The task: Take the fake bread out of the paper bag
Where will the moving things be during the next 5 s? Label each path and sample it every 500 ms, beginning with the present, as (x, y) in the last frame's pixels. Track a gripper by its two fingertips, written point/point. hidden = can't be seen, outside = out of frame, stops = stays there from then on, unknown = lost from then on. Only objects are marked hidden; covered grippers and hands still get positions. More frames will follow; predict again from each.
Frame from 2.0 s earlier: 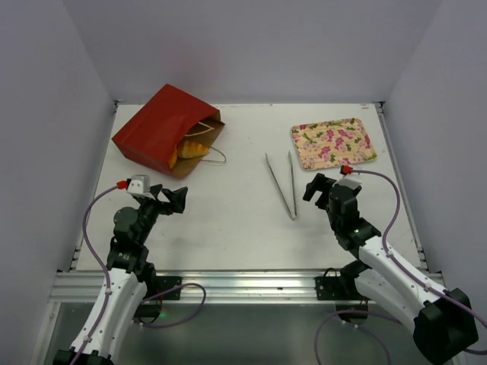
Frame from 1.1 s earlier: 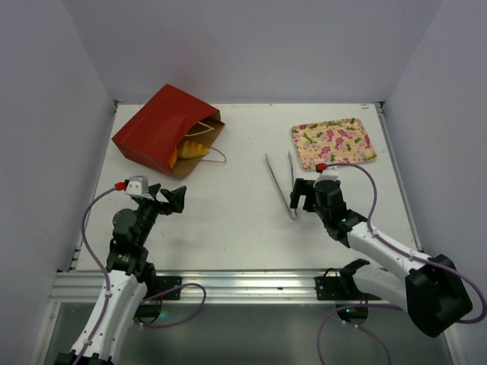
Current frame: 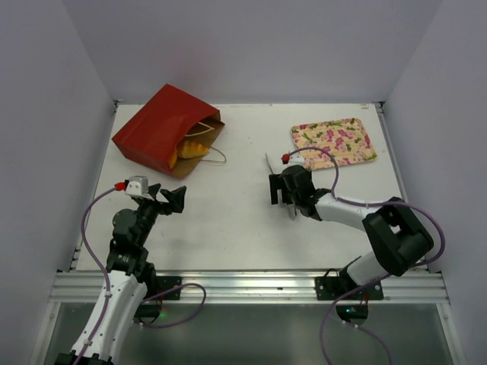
robot's right gripper: (274, 194)/(298, 190) (278, 194)/(298, 191) (278, 194)/(297, 192) (279, 193)/(294, 192) (284, 193)/(294, 193) (291, 188)/(299, 188) (291, 192)/(299, 191) (281, 193)/(291, 192) (280, 199)/(291, 198) (277, 200)/(291, 199) (274, 200)/(290, 199)

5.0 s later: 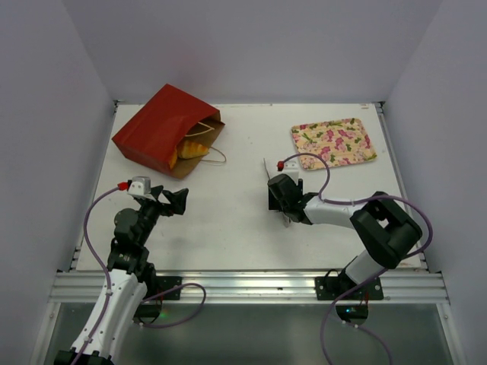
metal tongs: (282, 192) (282, 191) (282, 189) (285, 191) (268, 183) (251, 179) (242, 175) (235, 166) (239, 164) (248, 167) (252, 169)
robot's left gripper: (163, 186)/(186, 189) (163, 186)/(187, 189) (164, 186)/(187, 189) (164, 186)/(187, 189) (165, 186)/(188, 189) (165, 186)/(188, 190) (165, 186)/(188, 190) (165, 186)/(188, 190) (160, 171)/(183, 169) (163, 130)/(189, 130) (178, 117)/(205, 129)
robot's right gripper: (274, 200)/(290, 199) (275, 197)/(290, 197) (277, 196)/(285, 196) (283, 198)/(289, 198) (272, 190)/(278, 188) (251, 185)/(259, 183) (244, 182)/(252, 180) (233, 171)/(242, 169) (246, 175)/(254, 172) (250, 173)/(259, 170) (252, 176)/(261, 174)

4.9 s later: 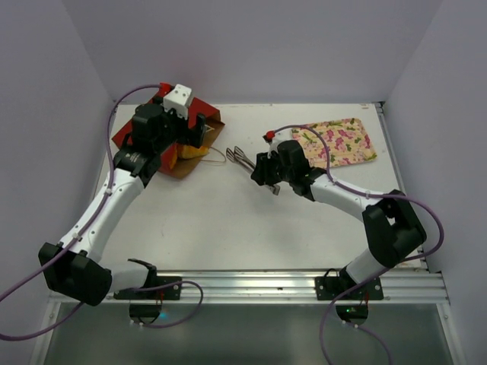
red paper bag: (167, 131) (167, 131) (167, 131) (171, 134) (181, 139) (186, 143) (187, 146) (188, 147) (188, 148) (186, 152) (186, 153)
metal tongs: (252, 169) (252, 169) (252, 169) (252, 169) (252, 169) (252, 169) (249, 170) (241, 177) (234, 180) (229, 179) (219, 195)
golden croissant: (190, 149) hidden hidden hidden (206, 158) (209, 162) (205, 169) (203, 172) (201, 174) (199, 180) (199, 180)
robot's left gripper: (179, 116)/(206, 127) (194, 132)/(216, 149) (195, 122)/(215, 137) (210, 129)/(210, 129) (221, 135)/(221, 135) (207, 146)/(207, 146) (192, 152)/(192, 152) (193, 161)/(193, 161) (196, 160)/(196, 160) (190, 161)/(190, 161) (192, 171)/(192, 171)
robot's right gripper: (252, 176)/(261, 173) (252, 175)/(260, 173) (252, 175)/(261, 173) (252, 175)/(261, 173) (252, 176)/(260, 173) (252, 176)/(260, 173) (248, 177)/(256, 174) (238, 185)/(245, 180) (234, 187)/(240, 183) (227, 183)/(235, 182) (219, 200)/(226, 201)

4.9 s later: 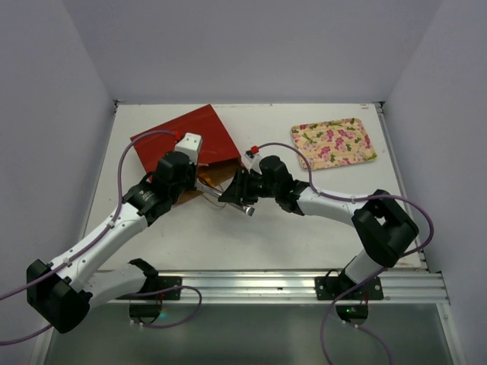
metal tongs: (220, 195) (211, 197) (202, 198) (198, 197) (196, 196) (194, 195) (192, 194) (190, 195) (192, 197) (196, 200) (209, 213)
robot's right gripper: (219, 199)/(227, 200) (209, 201)/(217, 204) (204, 204)/(213, 208) (200, 202)/(208, 206) (199, 201)/(208, 205) (199, 200)/(207, 204) (195, 199)/(203, 203) (193, 200)/(198, 203) (195, 200)/(200, 204) (196, 204)/(201, 207) (211, 216)/(216, 218)

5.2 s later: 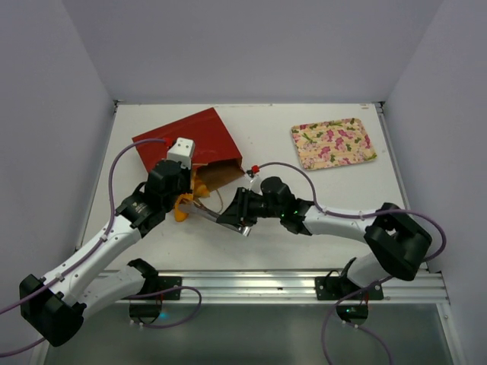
metal tongs: (215, 217) (243, 226) (274, 233) (293, 205) (312, 175) (315, 155) (314, 147) (315, 147) (317, 146) (313, 163) (299, 184)
long orange baguette: (186, 190) (211, 196) (248, 199) (278, 171) (306, 146) (308, 140) (309, 135) (312, 135) (317, 137) (322, 139) (323, 139)
robot's right gripper: (217, 220)/(222, 222) (246, 230)/(251, 230) (277, 240)/(284, 240) (289, 218)/(298, 217) (310, 180)/(319, 181) (312, 162)/(321, 163) (312, 158)/(321, 159) (310, 158)/(323, 158) (312, 155)/(326, 156) (310, 169)/(323, 170) (296, 189)/(309, 188)

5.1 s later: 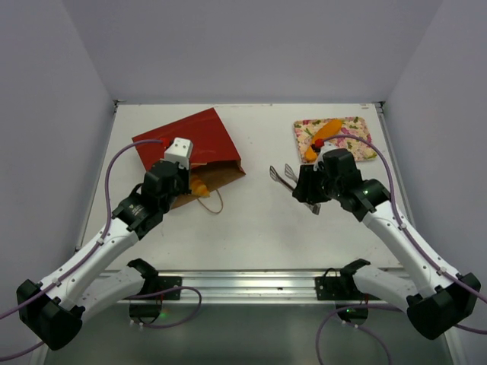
metal tongs: (296, 187) (283, 201) (258, 206) (241, 206) (233, 202) (227, 200) (224, 201) (225, 202) (227, 200) (236, 203) (247, 206)
robot's right gripper: (294, 193)/(307, 192) (283, 211)/(294, 208) (255, 226)/(265, 219) (242, 213)/(252, 206) (235, 208)/(245, 198) (232, 209)/(241, 200) (230, 213)/(238, 204) (230, 212)/(236, 206) (231, 208)/(236, 203) (238, 208)/(243, 203) (258, 216)/(264, 210)

